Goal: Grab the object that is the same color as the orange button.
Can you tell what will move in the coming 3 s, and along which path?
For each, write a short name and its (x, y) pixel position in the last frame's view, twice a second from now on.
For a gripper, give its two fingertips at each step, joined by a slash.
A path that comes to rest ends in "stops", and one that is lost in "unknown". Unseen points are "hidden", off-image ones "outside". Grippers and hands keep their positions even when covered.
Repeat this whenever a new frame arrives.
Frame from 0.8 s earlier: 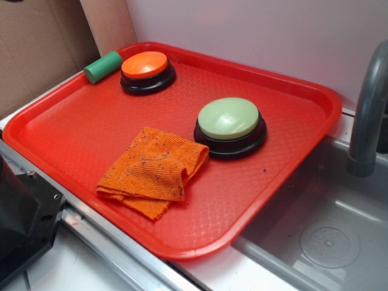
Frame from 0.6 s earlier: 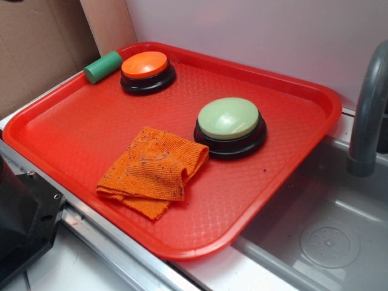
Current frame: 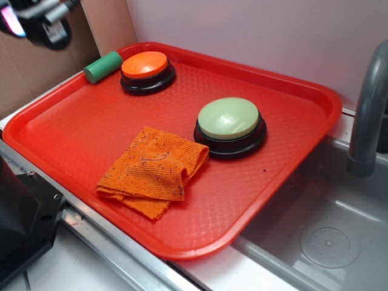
orange cloth: (154, 171) (154, 171) (154, 171) (154, 171) (153, 172) (148, 168) (145, 165)
robot's right gripper: (28, 36)/(58, 43) (81, 95)/(110, 104) (119, 118)/(146, 133) (138, 134)/(162, 151) (156, 141)/(168, 151) (159, 143)/(167, 148) (131, 107)/(140, 110)

